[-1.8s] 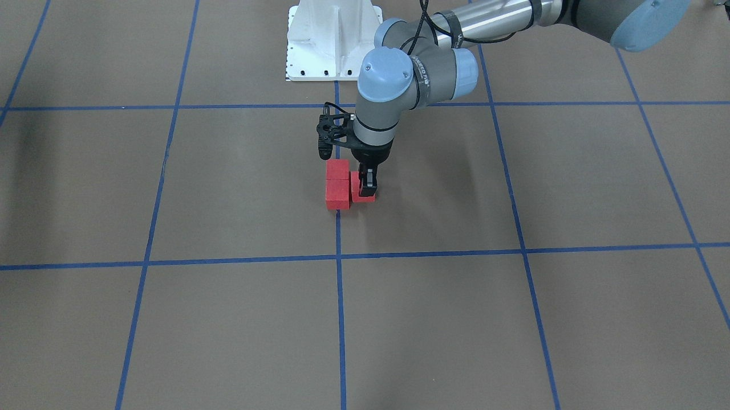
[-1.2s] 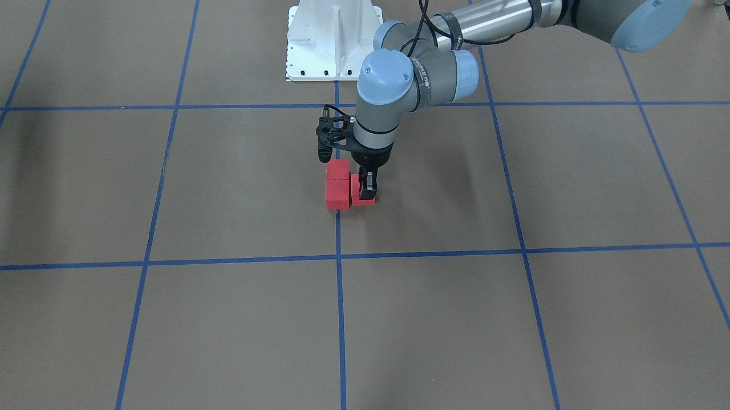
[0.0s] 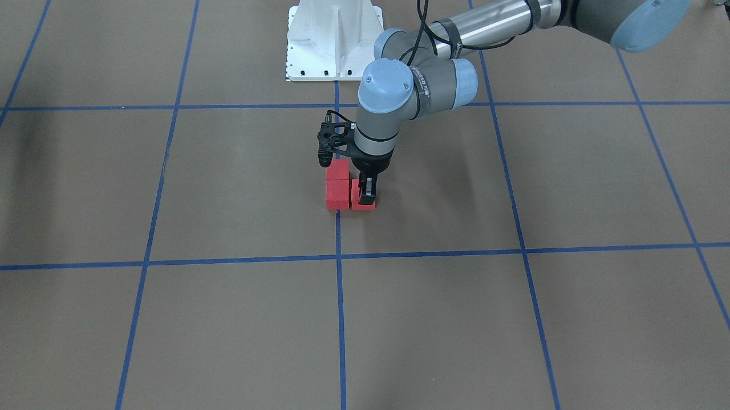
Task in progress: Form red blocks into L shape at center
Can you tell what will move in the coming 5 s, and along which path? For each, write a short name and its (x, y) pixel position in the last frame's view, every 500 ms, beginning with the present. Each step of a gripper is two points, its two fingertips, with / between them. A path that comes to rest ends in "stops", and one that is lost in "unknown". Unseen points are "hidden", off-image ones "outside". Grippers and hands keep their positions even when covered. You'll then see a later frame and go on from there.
robot's left gripper: (362, 203)/(363, 184) (362, 199)/(362, 180) (361, 198)/(362, 178) (362, 201)/(362, 180) (362, 201)/(362, 181) (360, 200)/(360, 180) (359, 201)/(359, 181) (359, 202)/(358, 182) (361, 205)/(357, 173) (359, 205)/(355, 170) (434, 233)/(419, 195)

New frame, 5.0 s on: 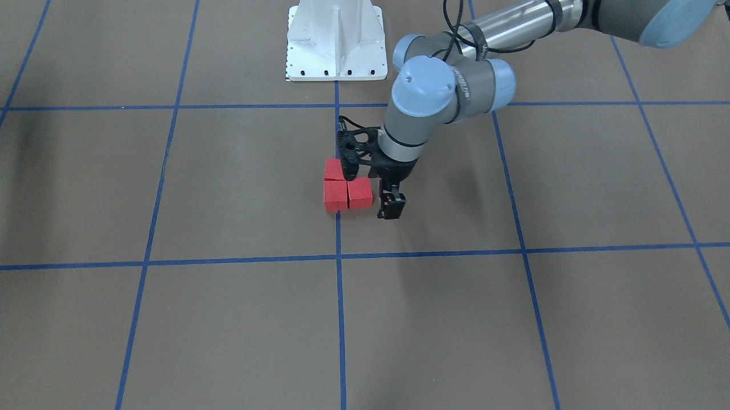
robot's left gripper: (441, 235)/(426, 197) (603, 250)/(563, 220) outside/(702, 197) outside outside outside outside stops

